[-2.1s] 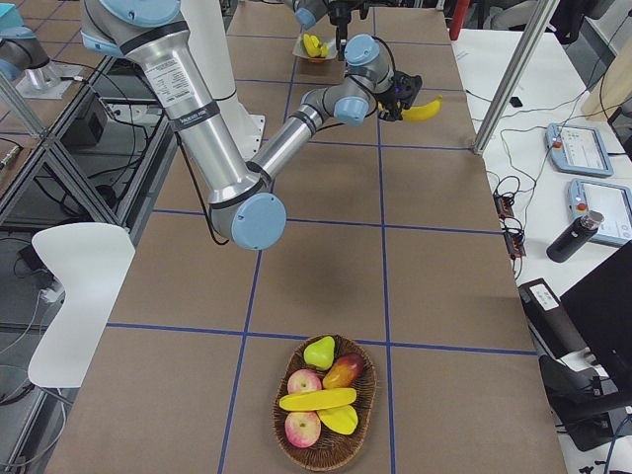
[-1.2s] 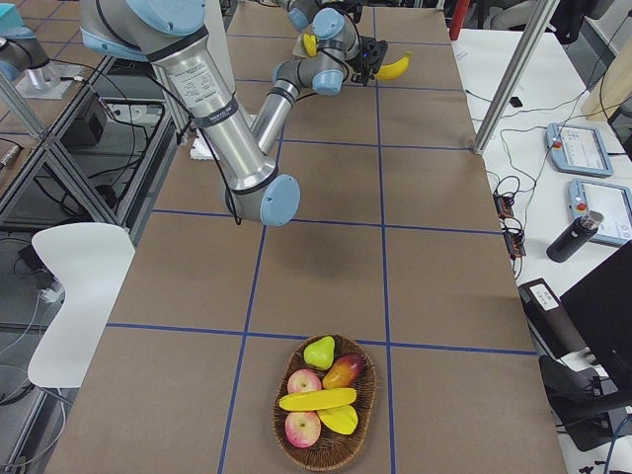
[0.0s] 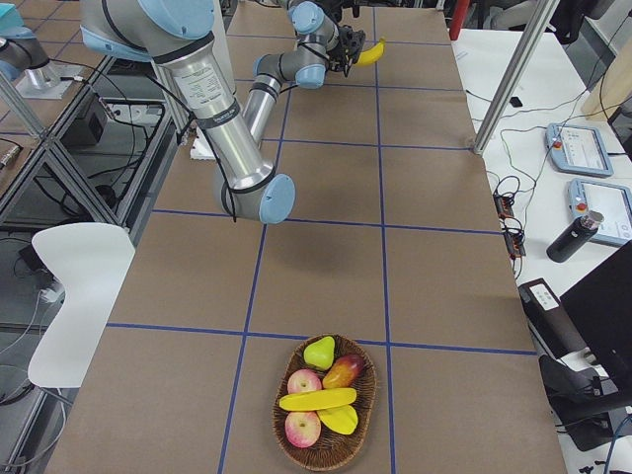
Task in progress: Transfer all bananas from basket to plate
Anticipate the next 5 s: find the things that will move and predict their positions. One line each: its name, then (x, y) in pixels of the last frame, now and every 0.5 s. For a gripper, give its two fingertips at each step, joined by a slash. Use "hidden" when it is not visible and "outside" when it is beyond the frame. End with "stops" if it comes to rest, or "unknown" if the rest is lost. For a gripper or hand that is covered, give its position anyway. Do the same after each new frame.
curved yellow banana: (362, 57) (362, 57) (359, 55) (356, 52) (334, 49) (322, 47) (312, 45) stops
robot's left gripper: (332, 63)/(330, 55) (331, 64)/(330, 60) (331, 64)/(330, 60) (328, 62)/(326, 59) (317, 56)/(313, 55) (305, 46)/(300, 46) (303, 47)/(297, 48) (303, 45)/(297, 45) (307, 43)/(297, 44) (316, 34)/(302, 33) (331, 26)/(317, 23)
robot's right gripper: (354, 54)/(350, 65) (352, 54)/(348, 66) (350, 40)/(345, 66) (359, 59)/(354, 86) (376, 107)/(372, 133) (386, 153)/(386, 180) (393, 204)/(396, 234) (396, 226)/(402, 257) (395, 233)/(400, 265) (393, 262)/(401, 296) (369, 315)/(378, 351)

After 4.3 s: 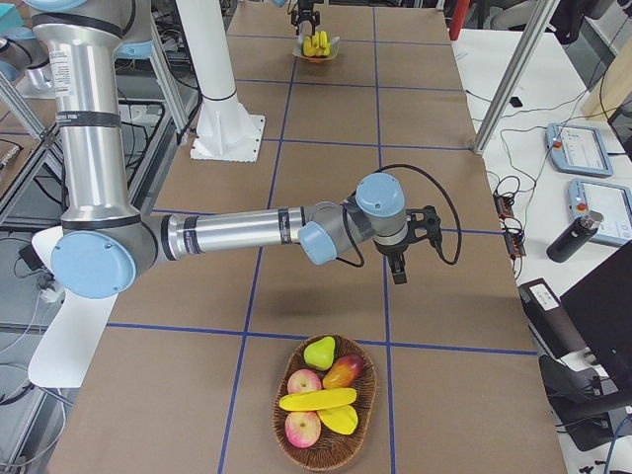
straight yellow banana: (317, 399) (317, 399) (317, 399) (317, 399) (318, 399) (325, 396) (343, 366) (370, 309) (396, 253) (397, 197) (397, 141)
robot's left gripper: (312, 39)/(297, 40) (324, 29)/(311, 26) (336, 26)/(321, 22) (342, 26)/(327, 22) (344, 26)/(329, 22) (344, 26)/(329, 22) (345, 26)/(331, 23) (363, 24)/(352, 21) (375, 29)/(368, 24) (367, 40)/(367, 33) (354, 44)/(353, 34)
robot's right gripper: (395, 245)/(401, 277) (385, 289)/(394, 323) (353, 339)/(363, 376) (332, 370)/(339, 408) (328, 384)/(333, 416) (341, 386)/(343, 403) (361, 370)/(364, 387) (396, 327)/(397, 345) (410, 248)/(408, 264) (416, 173)/(413, 186) (414, 118)/(410, 131)

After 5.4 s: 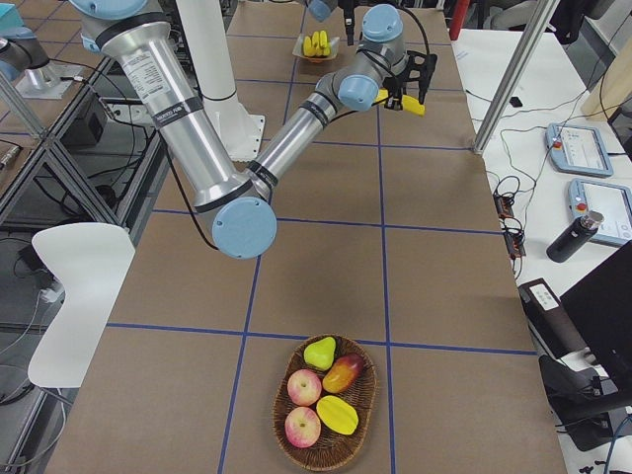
straight yellow banana: (398, 101) (378, 77) (369, 67) (361, 58) (357, 52) (356, 53) (356, 53) (342, 49) (327, 44) (325, 37) (327, 29)
robot's left gripper: (348, 49)/(346, 38) (339, 53)/(335, 41) (336, 55)/(332, 42) (334, 56)/(330, 43) (329, 64)/(323, 51) (324, 61)/(322, 56) (324, 60)/(321, 55) (325, 61)/(323, 57) (320, 56)/(317, 53) (314, 44)/(312, 42) (310, 37)/(307, 36)
robot's right gripper: (401, 91)/(397, 103) (382, 71)/(379, 82) (363, 58)/(361, 70) (359, 51)/(357, 63) (358, 48)/(356, 60) (359, 49)/(356, 61) (360, 45)/(357, 65) (358, 36)/(355, 64) (373, 67)/(370, 95) (389, 126)/(388, 154) (392, 190)/(396, 222)

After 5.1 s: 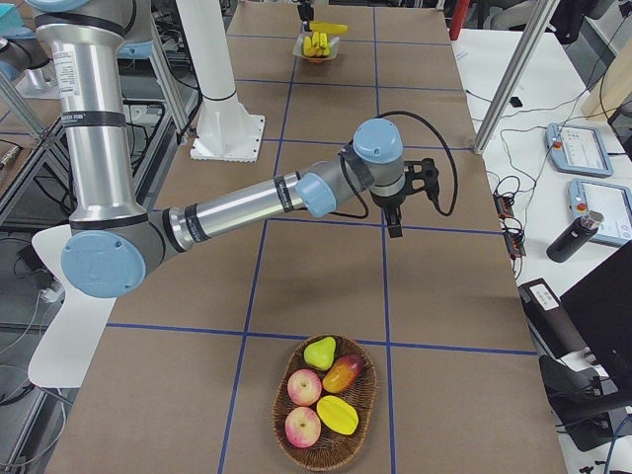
straight yellow banana: (327, 28) (325, 32) (323, 37) stops
robot's left gripper: (309, 36)/(306, 36) (306, 37)/(304, 38) (306, 40)/(304, 40) (307, 40)/(302, 40) (308, 34)/(301, 34) (321, 25)/(313, 26) (343, 12)/(335, 18) outside/(339, 5) outside outside outside
robot's right gripper: (392, 200)/(397, 231) (392, 228)/(399, 262) (390, 243)/(398, 277) (386, 251)/(394, 286) (386, 267)/(394, 303) (377, 297)/(386, 334) (367, 306)/(375, 344) (363, 310)/(369, 348) (361, 311)/(366, 350) (348, 316)/(350, 354) (336, 323)/(337, 361)

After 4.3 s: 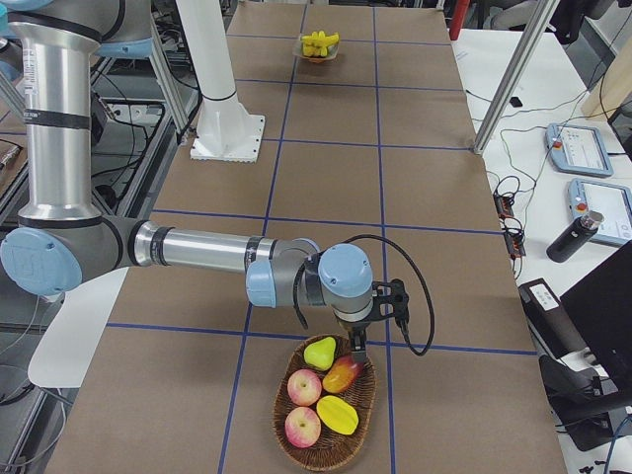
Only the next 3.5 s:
robot's right gripper: (356, 313)/(359, 351) (339, 320)/(341, 358) (337, 319)/(336, 356) (338, 305)/(337, 342) stops

